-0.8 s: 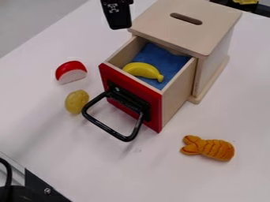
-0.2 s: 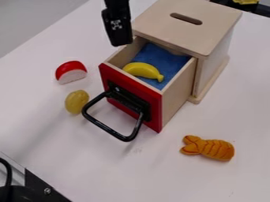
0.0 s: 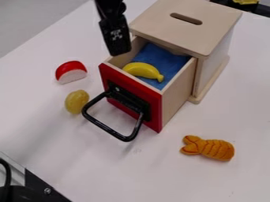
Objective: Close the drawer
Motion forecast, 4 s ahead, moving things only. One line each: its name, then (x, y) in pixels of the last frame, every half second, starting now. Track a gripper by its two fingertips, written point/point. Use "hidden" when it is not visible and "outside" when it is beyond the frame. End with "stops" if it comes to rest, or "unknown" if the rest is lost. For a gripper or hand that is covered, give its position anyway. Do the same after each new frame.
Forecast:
red-fronted wooden drawer with black handle: (143, 86) (143, 86) (143, 86) (143, 86) (151, 79) (161, 69) (168, 62) (173, 58) (178, 53)
black robot gripper: (112, 39)/(121, 54) (97, 63)/(112, 84) (90, 82)/(111, 106) (99, 89)/(122, 110) (109, 86)/(133, 103) (120, 75)/(145, 92) (129, 71)/(156, 86) (137, 68)/(166, 83) (146, 66)/(176, 79)

